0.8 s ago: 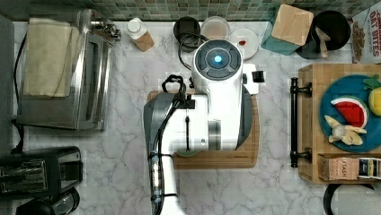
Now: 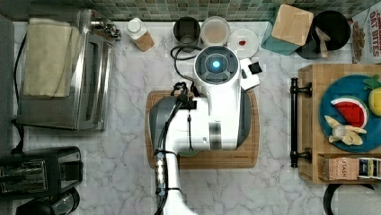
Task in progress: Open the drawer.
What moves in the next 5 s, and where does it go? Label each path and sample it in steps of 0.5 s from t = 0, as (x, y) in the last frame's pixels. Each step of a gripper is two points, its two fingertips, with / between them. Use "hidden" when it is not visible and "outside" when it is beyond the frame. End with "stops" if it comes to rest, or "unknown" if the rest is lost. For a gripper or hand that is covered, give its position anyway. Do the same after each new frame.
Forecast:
gripper: (234, 105)/(206, 94) (266, 102)/(237, 102) (312, 111)/(283, 107) (317, 122)/(288, 118) (307, 121)/(280, 120) (300, 114)/(273, 112) (300, 113)/(274, 112) (304, 122)/(278, 120) (304, 120)/(279, 116) (300, 119)/(274, 115) (298, 120)/(274, 116)

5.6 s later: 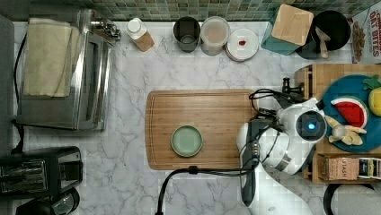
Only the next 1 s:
wooden drawer with black handle: (337, 123) (298, 123) (280, 124)
gripper: (290, 119)/(266, 112) (249, 113)/(226, 107) (231, 118)/(208, 111)

